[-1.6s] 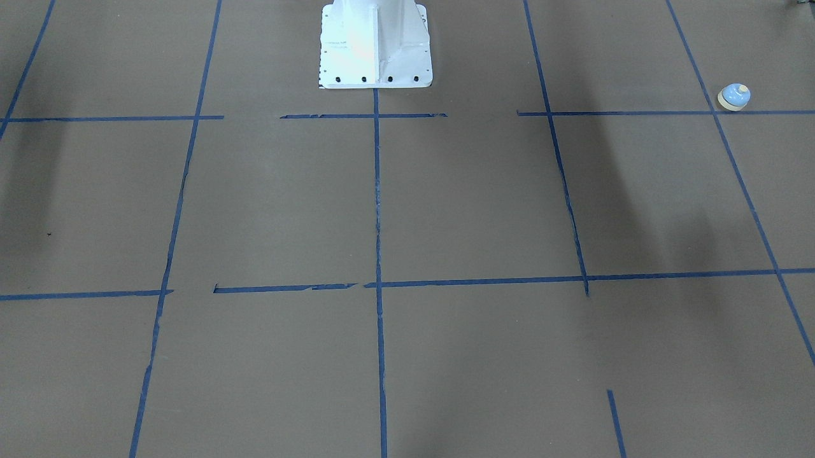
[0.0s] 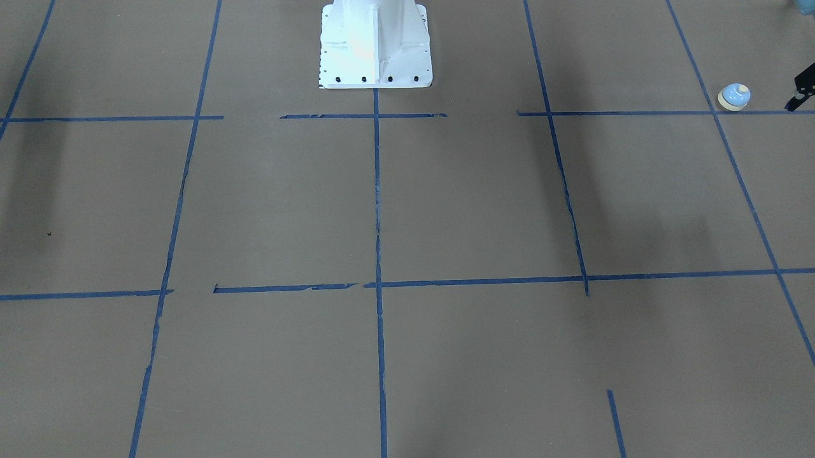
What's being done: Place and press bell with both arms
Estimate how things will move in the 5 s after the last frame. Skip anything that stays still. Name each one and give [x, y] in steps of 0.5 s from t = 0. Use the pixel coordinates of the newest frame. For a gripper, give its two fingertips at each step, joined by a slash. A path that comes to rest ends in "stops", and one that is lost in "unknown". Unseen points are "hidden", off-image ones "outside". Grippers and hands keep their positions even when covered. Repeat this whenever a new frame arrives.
light blue bell: [733, 97] [733, 97] [733, 97] [733, 97] [731, 96] [728, 95] [689, 117] [629, 155] [531, 184] [461, 219] [422, 259]
robot's left gripper: outside/[792, 109] [792, 116]/[751, 105] [766, 112]/[730, 102] [751, 107]/[716, 99] [743, 103]/[713, 97] [739, 98]/[716, 92] [709, 120]/[685, 115] [636, 159]/[612, 156] [539, 188]/[512, 189] [450, 221]/[420, 230] [411, 270]/[381, 281]

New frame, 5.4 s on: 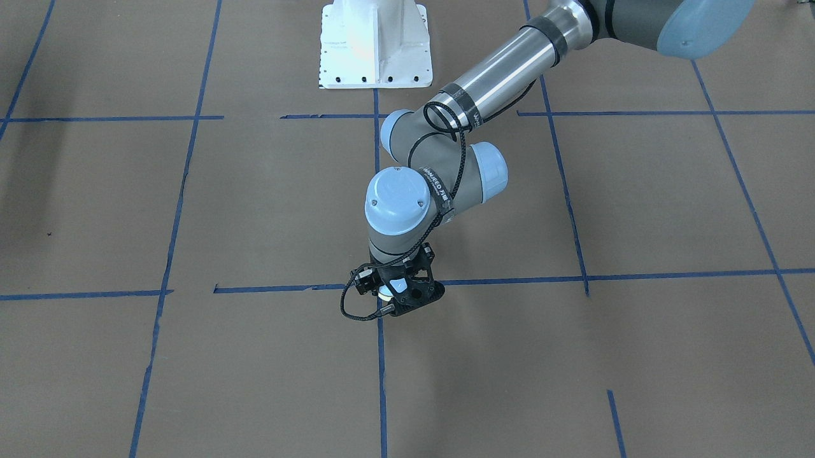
robot's left gripper: [407, 282]/[377, 293] [407, 278]/[363, 294] [429, 274]/[380, 288] [549, 257]/[497, 258] [728, 228]/[672, 221] outside outside outside stops
robot's right gripper: outside outside outside outside outside outside [106, 203]/[50, 226] [289, 234]/[236, 245] [384, 292]/[364, 293] [396, 297]/[396, 297] [402, 300]/[402, 300]

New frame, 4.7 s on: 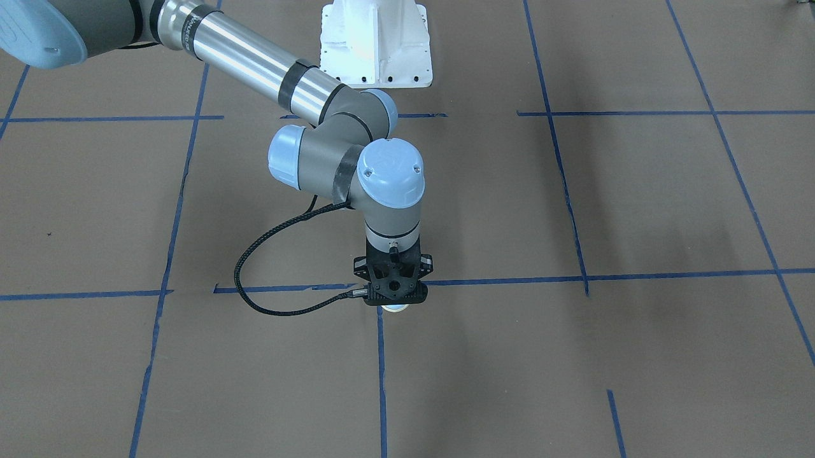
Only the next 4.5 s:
robot's right gripper: [398, 299]/[398, 299] [402, 300]/[402, 300] [409, 301]/[409, 301] [413, 299]/[410, 299] [326, 299]/[283, 304] [131, 260]/[72, 277] outside outside outside outside

